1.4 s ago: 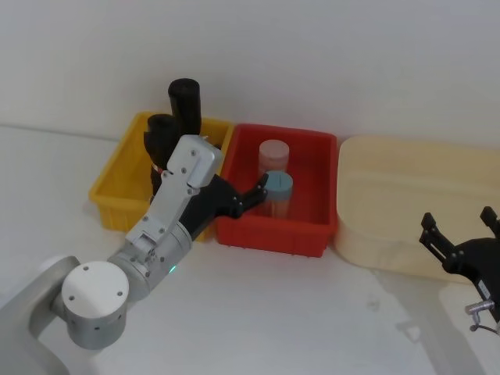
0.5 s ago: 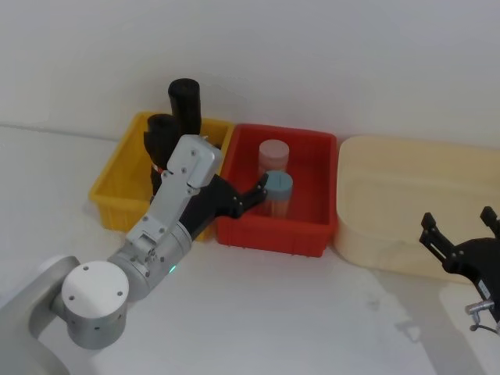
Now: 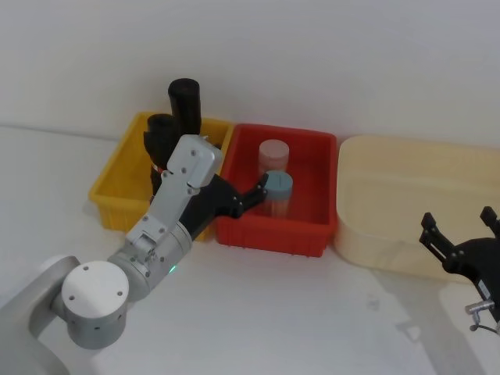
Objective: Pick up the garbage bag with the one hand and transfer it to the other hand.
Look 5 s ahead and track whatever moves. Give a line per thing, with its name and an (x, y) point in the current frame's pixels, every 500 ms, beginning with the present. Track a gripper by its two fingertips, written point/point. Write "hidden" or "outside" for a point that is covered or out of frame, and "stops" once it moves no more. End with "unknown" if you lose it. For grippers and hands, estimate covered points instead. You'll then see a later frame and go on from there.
left gripper: (218, 146)/(265, 177) (218, 146)/(265, 177) (218, 146)/(265, 177) (221, 139)/(267, 170) (234, 101)/(279, 133) (235, 59)/(280, 91) (175, 40)/(226, 70) (130, 54)/(183, 80) (127, 83)/(176, 110) (130, 106)/(175, 135) (121, 117)/(165, 146)
right gripper: (427, 217)/(487, 211) (427, 217)/(487, 211) (427, 217)/(487, 211) (425, 210)/(483, 203) (410, 172)/(463, 162) (395, 132)/(441, 120) (378, 107)/(421, 93) (358, 95)/(402, 79) (347, 99)/(390, 82) (344, 103)/(386, 86) (344, 105)/(386, 88)

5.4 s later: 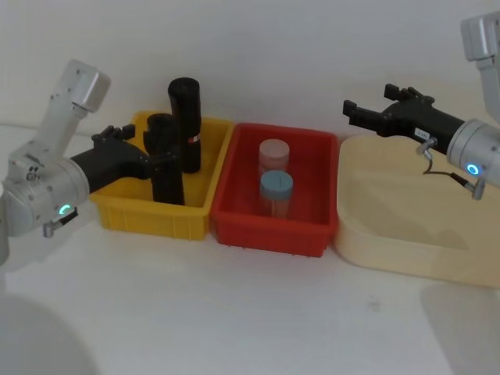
left gripper: (131, 130)/(177, 155) (145, 134)/(187, 155) (148, 128)/(188, 147) (151, 123)/(189, 139) (155, 122)/(184, 136) (158, 121)/(179, 133) stops
right gripper: (347, 107)/(388, 91) (351, 107)/(392, 91) (349, 110)/(390, 93) (344, 115)/(383, 98) (320, 133)/(356, 114) (295, 151)/(329, 129) (287, 165)/(320, 143) (280, 180)/(311, 157) (273, 189)/(302, 164) (268, 193)/(294, 167) (265, 195)/(286, 169)

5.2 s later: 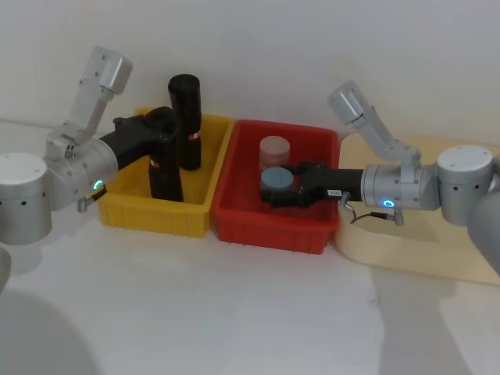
black garbage bag roll: (165, 156) (165, 156) (166, 153) (181, 105) (211, 76) (266, 74) (310, 75) (340, 80) (355, 82) stops
toothpick jar with blue lid: (276, 195) (274, 195) (274, 192) (299, 156) (337, 129) (396, 119) (430, 132) (428, 181) (425, 200) stops
left gripper: (159, 118)/(178, 129) (159, 118)/(178, 129) (160, 116)/(180, 127) (170, 61)/(192, 71) (200, 28)/(223, 37) (260, 26)/(281, 35) (308, 25)/(329, 36) (341, 28)/(361, 39) (357, 30)/(377, 41) stops
right gripper: (263, 195)/(283, 170) (262, 192)/(278, 172) (262, 190)/(278, 170) (289, 152)/(309, 131) (328, 124)/(354, 105) (385, 112)/(418, 96) (428, 109)/(466, 94) (447, 116)/(490, 99) (444, 118)/(492, 100) (415, 116)/(464, 93) (379, 113)/(425, 84)

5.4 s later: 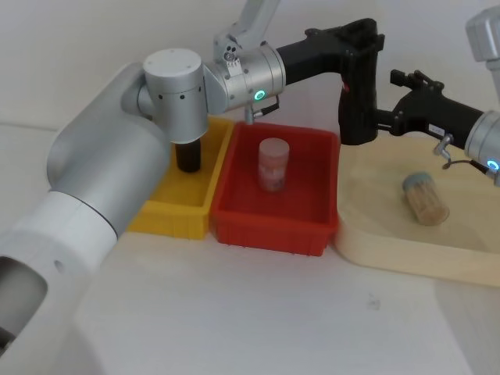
black garbage bag roll: (359, 81) (359, 80) (359, 80) (358, 80) (357, 81) (356, 81) (370, 76) (423, 70) (480, 80) (491, 197) (495, 223)
left gripper: (360, 30)/(381, 41) (360, 28)/(381, 39) (360, 27)/(381, 38) (359, 27)/(383, 39) (357, 26)/(386, 40) (355, 25)/(389, 42) (352, 24)/(394, 45) stops
right gripper: (351, 111)/(394, 77) (343, 103)/(383, 71) (334, 99)/(370, 71) (330, 98)/(363, 73) (331, 96)/(359, 74) (332, 94)/(356, 75) (348, 87)/(370, 70) (401, 79)/(424, 64) (457, 87)/(482, 75) (473, 96)/(498, 81) (477, 101)/(498, 86)

